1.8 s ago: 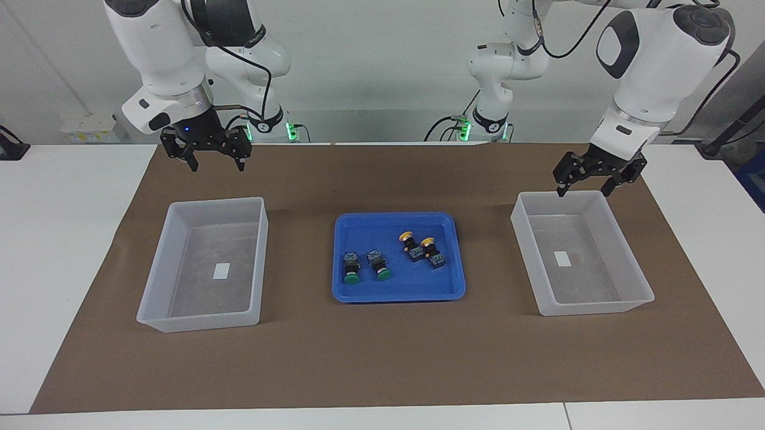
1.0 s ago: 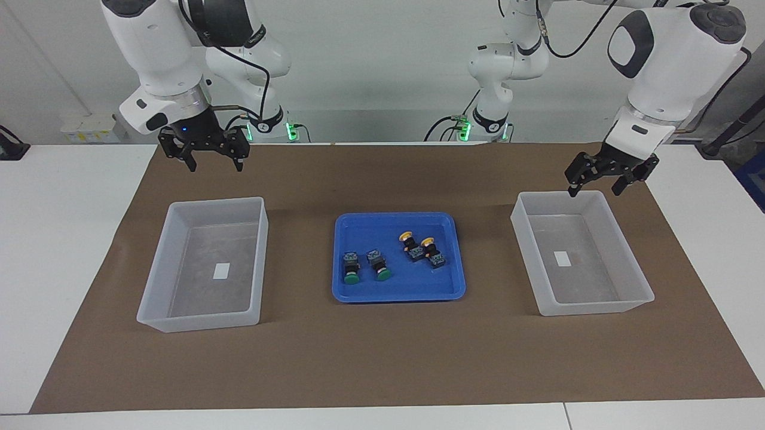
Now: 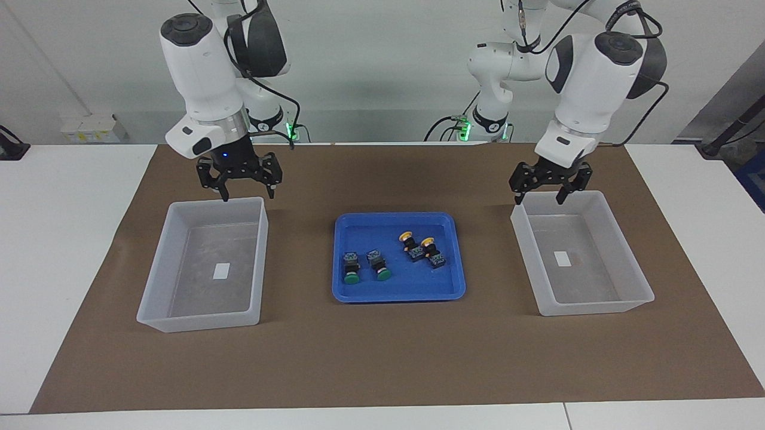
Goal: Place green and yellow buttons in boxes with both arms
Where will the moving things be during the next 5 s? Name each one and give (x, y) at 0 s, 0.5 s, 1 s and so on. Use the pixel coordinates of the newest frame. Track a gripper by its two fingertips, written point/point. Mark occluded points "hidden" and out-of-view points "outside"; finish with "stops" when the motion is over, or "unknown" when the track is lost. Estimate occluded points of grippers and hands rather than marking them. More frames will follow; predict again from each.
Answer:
yellow push button: (433, 252) (433, 252) (433, 252) (433, 252) (433, 252) (433, 252) (433, 252) (433, 251) (445, 250) (489, 248) (551, 248)
robot's left gripper: (520, 202)/(558, 201) (463, 217)/(496, 211) (455, 236)/(482, 225) (433, 248)/(456, 235) (428, 259)/(450, 245) (428, 265)/(446, 252) (429, 267)/(443, 256) (431, 266)/(440, 259) (438, 264)/(448, 256) (482, 261)/(494, 252) (550, 262)/(564, 256)
robot's right gripper: (228, 199)/(270, 196) (279, 234)/(317, 231) (313, 259)/(349, 255) (331, 264)/(361, 261) (344, 265)/(368, 263) (341, 266)/(366, 264) (342, 266)/(366, 265) (342, 267)/(366, 266) (339, 267)/(364, 267) stops

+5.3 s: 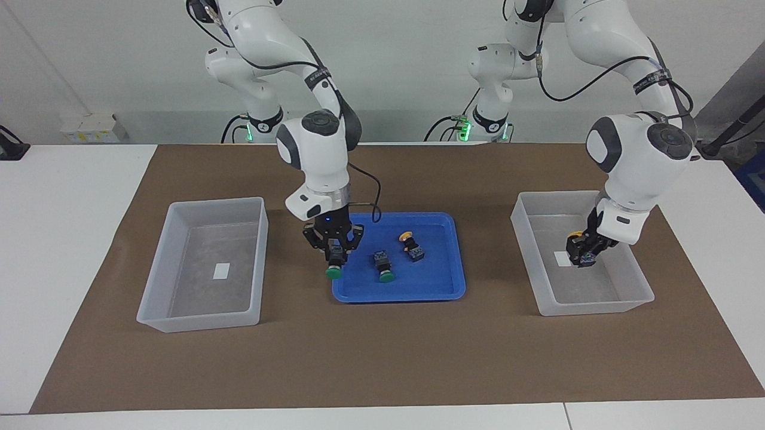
green push button: (335, 260) (265, 267) (211, 277) (206, 296) stops
yellow push button: (581, 250) (576, 256) (565, 260) stops
yellow push button: (411, 246) (411, 246) (411, 246) (411, 246) (411, 246) (411, 246) (411, 246) (411, 246) (412, 246) (420, 249) (477, 256)
robot's left gripper: (576, 261)/(591, 257) (564, 266)/(578, 263) (560, 268)/(579, 263) (564, 254)/(587, 249) (511, 245)/(533, 235) (455, 245)/(474, 234) (422, 245)/(438, 235) (402, 254)/(418, 245) (405, 255)/(416, 248) (410, 258)/(420, 252) (468, 268)/(477, 259)
robot's right gripper: (326, 259)/(341, 259) (248, 266)/(264, 267) (203, 273)/(219, 273) (202, 291)/(218, 292) (189, 292)/(225, 291) (251, 263)/(290, 262) (313, 264)/(350, 257) (340, 259)/(374, 250) (341, 260)/(374, 251) (344, 261)/(377, 251) (367, 266)/(397, 256)

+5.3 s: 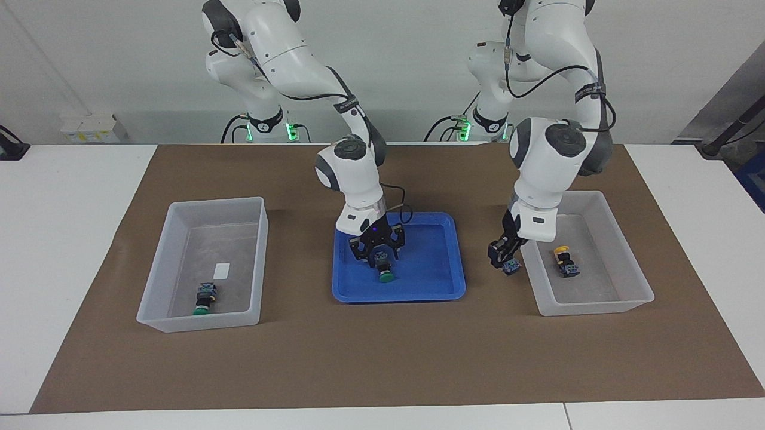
green push button: (384, 266) (377, 263) (282, 274) (213, 284) (216, 292) (219, 299) stops
yellow push button: (506, 259) (564, 252) (581, 253) (593, 255) (590, 257) stops
robot's left gripper: (497, 266)/(507, 258) (555, 256)/(568, 251) (585, 258)/(598, 256) (584, 257)/(602, 254) (586, 254)/(615, 251) (570, 228)/(605, 225) (548, 195)/(585, 191) (553, 165)/(592, 161) (544, 175)/(583, 171) (548, 171)/(588, 167) (573, 170)/(612, 167)
robot's right gripper: (371, 266)/(395, 259) (367, 263)/(382, 260) (266, 268)/(283, 268) (203, 276)/(220, 276) (208, 288)/(224, 287) (213, 300)/(229, 298) (200, 299)/(232, 295) (183, 256)/(225, 255) (199, 217)/(243, 217) (205, 184)/(250, 185) (201, 182)/(246, 183)

